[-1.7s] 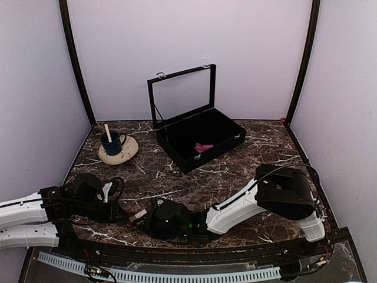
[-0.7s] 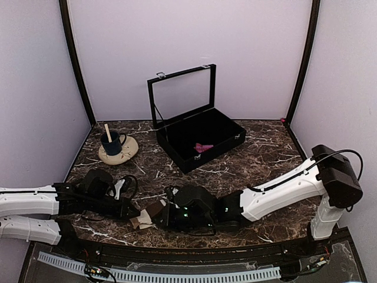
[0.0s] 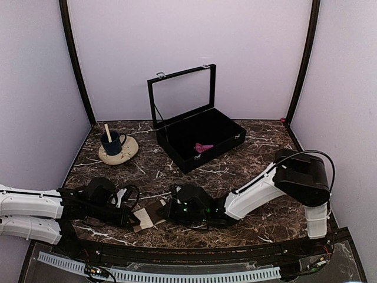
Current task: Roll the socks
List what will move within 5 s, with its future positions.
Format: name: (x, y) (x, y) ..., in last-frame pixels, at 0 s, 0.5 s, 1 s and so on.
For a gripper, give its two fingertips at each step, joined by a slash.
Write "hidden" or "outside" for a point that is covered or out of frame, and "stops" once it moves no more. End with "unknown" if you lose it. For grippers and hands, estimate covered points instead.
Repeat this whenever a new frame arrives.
brown and cream striped sock: (150, 215) (151, 215) (152, 215) (154, 215) (156, 215) (161, 215) (166, 216) (171, 216) (174, 212) (174, 209) (174, 209)
robot's left gripper: (139, 223)/(139, 223) (138, 226)/(138, 225) (139, 225)/(139, 225) (141, 225)/(141, 225) (139, 224)/(140, 224) (144, 218)/(144, 218) (154, 209)/(154, 209) (160, 201)/(160, 201) (167, 196)/(168, 196) (163, 182)/(167, 185) (151, 186)/(163, 199)
robot's right gripper: (157, 212)/(157, 212) (164, 217)/(164, 217) (169, 212)/(169, 212) (158, 204)/(158, 204) (169, 205)/(169, 205) (174, 209)/(174, 209) (179, 224)/(179, 224) (182, 229)/(182, 229) (181, 228)/(181, 228) (176, 220)/(182, 219) (190, 209)/(211, 195)

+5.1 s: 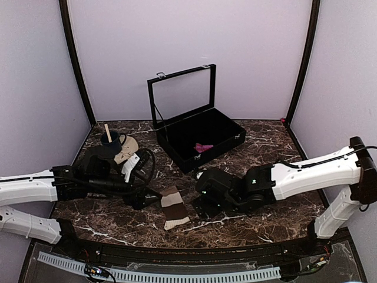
robot's left gripper: (148, 182)/(161, 196) (145, 178)/(159, 187) (152, 200)/(164, 219) (160, 208)/(168, 229) (171, 211)/(176, 232) (171, 216)/(175, 232) (168, 214)/(171, 227) (169, 216)/(172, 226) (171, 221)/(172, 222) (169, 220)/(169, 220) (168, 223)/(168, 224)
robot's right gripper: (194, 205)/(217, 190) (220, 166)/(240, 159) (215, 176)/(233, 168) (211, 183)/(228, 175) (214, 180)/(231, 172) (215, 181)/(233, 173) (215, 182)/(232, 172) (214, 182)/(231, 172) (213, 180)/(230, 171) (210, 183)/(227, 173) (204, 192)/(220, 179)

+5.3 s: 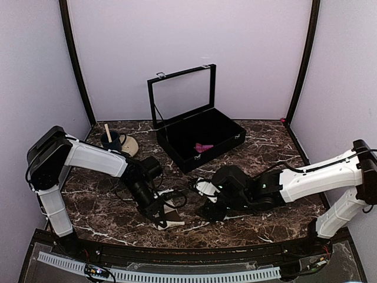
brown and cream striped sock: (170, 213) (167, 214) (166, 214) (165, 214) (165, 214) (164, 215) (164, 214) stops
robot's left gripper: (164, 226)/(165, 226) (160, 230)/(160, 230) (159, 226)/(159, 226) (158, 228)/(158, 228) (157, 228)/(157, 228) (157, 228)/(157, 228) (156, 227)/(157, 227) (154, 214)/(159, 214) (144, 198)/(149, 198) (143, 201)/(148, 204) (144, 203)/(150, 207)
robot's right gripper: (196, 212)/(206, 195) (180, 226)/(186, 208) (170, 228)/(175, 208) (170, 229)/(172, 217) (168, 224)/(168, 222) (169, 227)/(170, 223) (170, 225)/(170, 225) (173, 220)/(173, 220) (165, 217)/(166, 217) (168, 226)/(168, 226) (170, 219)/(170, 219)

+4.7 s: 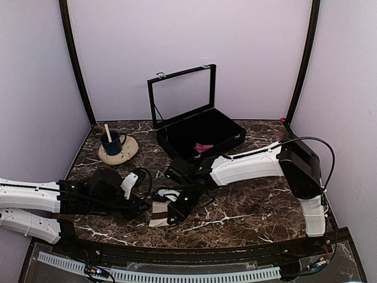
brown and cream striped sock: (160, 213) (163, 212) (166, 211) (168, 211) (169, 211) (169, 210) (171, 209) (172, 211) (166, 213) (166, 213) (167, 218)
robot's left gripper: (144, 202)/(150, 206) (147, 208)/(152, 213) (161, 220)/(164, 226) (164, 217)/(168, 224) (165, 217)/(169, 225) (169, 220)/(171, 224) (173, 222)/(173, 223) (174, 224)/(175, 225) (165, 220)/(165, 220) (166, 217)/(167, 218) (171, 222)/(171, 222)
robot's right gripper: (170, 223)/(170, 223) (171, 220)/(171, 220) (174, 219)/(174, 219) (174, 221)/(174, 221) (176, 220)/(176, 220) (178, 220)/(178, 220) (180, 219)/(180, 219) (177, 215)/(181, 215) (182, 211)/(186, 211) (185, 209)/(190, 208) (196, 206)/(201, 203)

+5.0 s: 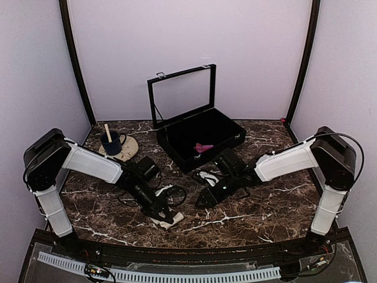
robot's left gripper: (171, 222)/(172, 222) (170, 227)/(170, 227) (167, 229)/(167, 229) (165, 229)/(166, 229) (165, 230)/(165, 230) (163, 229)/(164, 229) (163, 229)/(164, 229) (163, 227)/(163, 227) stops
robot's right gripper: (196, 205)/(202, 202) (189, 217)/(192, 209) (184, 234)/(185, 223) (178, 231)/(178, 219) (173, 232)/(173, 220) (171, 232)/(171, 220) (169, 230)/(169, 218) (173, 227)/(172, 215) (181, 234)/(183, 223) (187, 231)/(189, 221) (182, 230)/(184, 219)

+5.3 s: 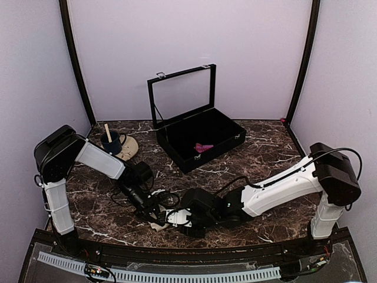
brown and cream striped sock: (161, 219) (161, 219) (160, 219) (159, 218) (157, 216) (161, 214) (165, 214) (168, 214) (170, 217) (171, 219) (172, 220)
robot's left gripper: (162, 225)/(162, 224) (161, 225)/(162, 225) (161, 225)/(162, 225) (161, 223)/(161, 223) (155, 212)/(159, 211) (143, 196)/(149, 196) (135, 194)/(140, 195) (150, 209)/(155, 214) (161, 214)/(166, 220) (164, 219)/(168, 226) (167, 222)/(170, 227)
robot's right gripper: (178, 230)/(179, 221) (171, 228)/(172, 217) (169, 227)/(169, 216) (169, 221)/(169, 220) (169, 220)/(169, 219) (170, 219)/(171, 218) (173, 222)/(174, 222) (175, 220)/(175, 220) (177, 225)/(178, 225) stops

